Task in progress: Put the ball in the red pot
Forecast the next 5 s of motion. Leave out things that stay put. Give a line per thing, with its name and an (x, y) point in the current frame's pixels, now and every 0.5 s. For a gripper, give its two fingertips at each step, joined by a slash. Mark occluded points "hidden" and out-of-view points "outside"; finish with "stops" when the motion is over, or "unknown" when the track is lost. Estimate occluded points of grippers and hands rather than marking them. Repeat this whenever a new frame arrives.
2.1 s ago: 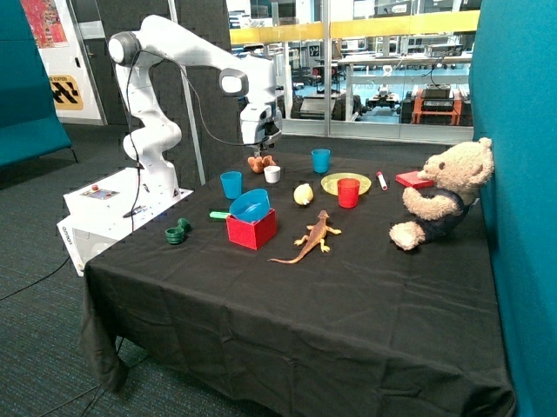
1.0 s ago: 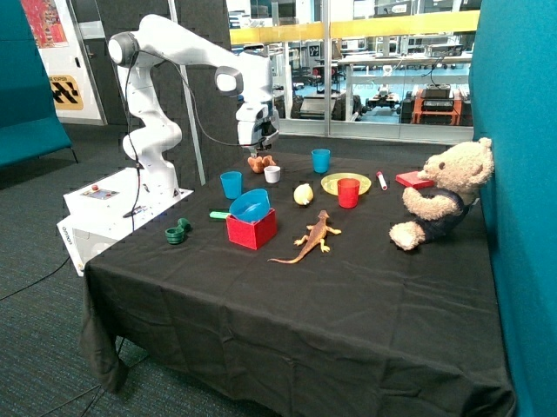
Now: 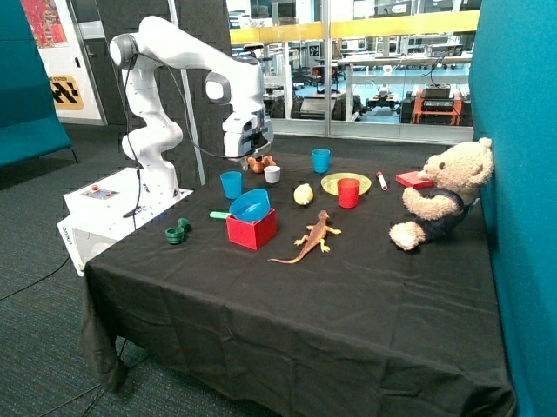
blue bowl: (250, 207) (250, 207) (250, 207) (250, 207) (250, 207) (250, 207) (250, 207) (249, 206) (249, 204) (248, 204) (252, 196)
gripper: (247, 169)/(258, 162) (244, 175)/(255, 168) (240, 178)/(252, 171) (240, 188)/(250, 181) (243, 194)/(252, 188) (250, 198)/(257, 191) (254, 198)/(261, 192) (253, 198)/(259, 192) (255, 195)/(255, 195) (254, 195)/(255, 194) (255, 187)/(256, 187)

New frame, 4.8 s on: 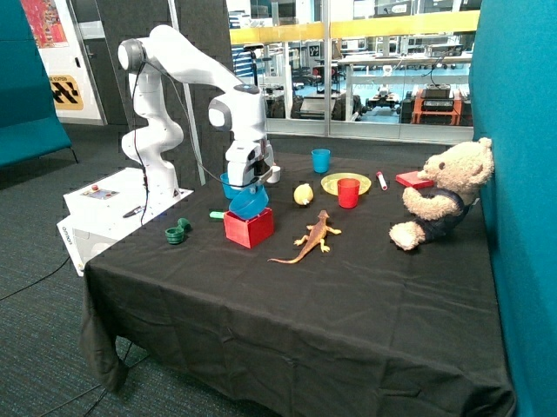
blue bowl: (249, 202) (256, 187) (273, 171) (277, 167) (271, 176) (265, 185) (262, 188) (259, 191) (255, 193) (259, 195) (266, 197)
gripper: (255, 191)/(255, 191) (259, 178)/(260, 178) (276, 162)/(276, 162) (277, 159)/(277, 159) (272, 167)/(272, 167) (267, 178)/(267, 177) (265, 182)/(265, 181) (262, 183)/(262, 183) stops

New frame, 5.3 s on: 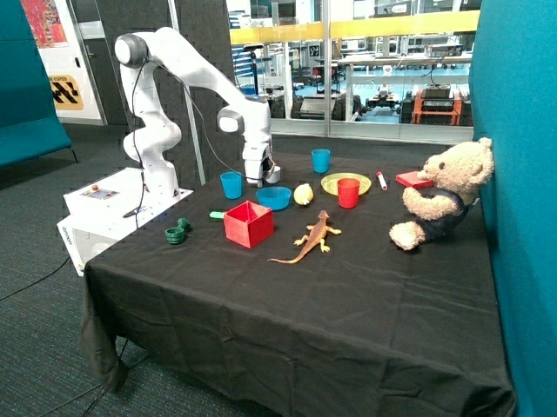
gripper: (261, 186)/(262, 184) (264, 178)/(265, 176) (273, 168)/(273, 167) (281, 167)/(283, 161) (288, 171)/(290, 162) (295, 176)/(298, 167) (302, 182)/(304, 172) (303, 186)/(305, 177) (302, 191)/(304, 182) (303, 193)/(305, 184) (306, 195)/(308, 186)

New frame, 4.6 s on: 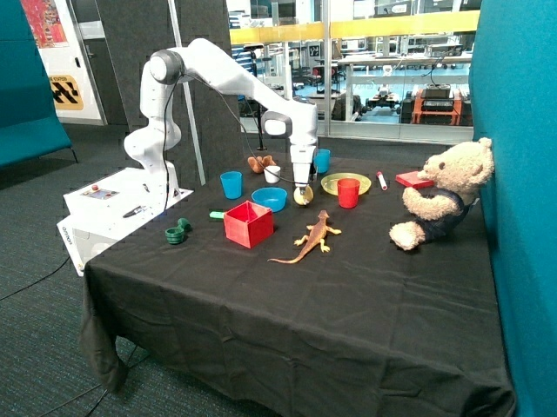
yellow ball: (303, 195) (303, 195) (303, 195) (302, 195) (301, 196) (300, 196) (299, 196) (297, 195) (296, 186) (294, 176) (293, 166)
gripper: (304, 194)/(306, 184) (306, 196)/(308, 186) (305, 196)/(307, 188) (304, 196)/(306, 189) (302, 195)/(304, 192) (301, 194)/(302, 192) (300, 192)/(301, 191) (299, 191)/(299, 190) (299, 186)/(300, 184) (301, 172)/(301, 171) (297, 161)/(297, 160)

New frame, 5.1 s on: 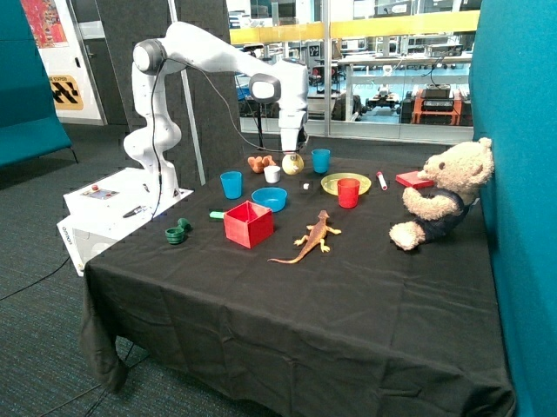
yellow ball: (292, 164) (279, 162) (265, 162) (252, 167) (246, 174) (244, 187) (245, 196) (248, 205) (248, 210) stops
gripper: (295, 160)/(295, 158) (281, 156)/(282, 155) (265, 157)/(267, 156) (253, 161)/(254, 160) (247, 169)/(248, 167) (244, 181)/(246, 180) (245, 190)/(247, 189) (248, 199)/(249, 197) (248, 205)/(250, 203) stops

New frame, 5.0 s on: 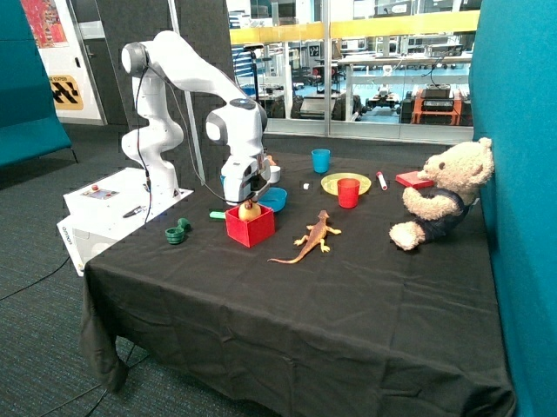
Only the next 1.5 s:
gripper: (248, 208)/(254, 203) (246, 210)/(257, 199) (248, 197)/(259, 186) (247, 180)/(256, 170)

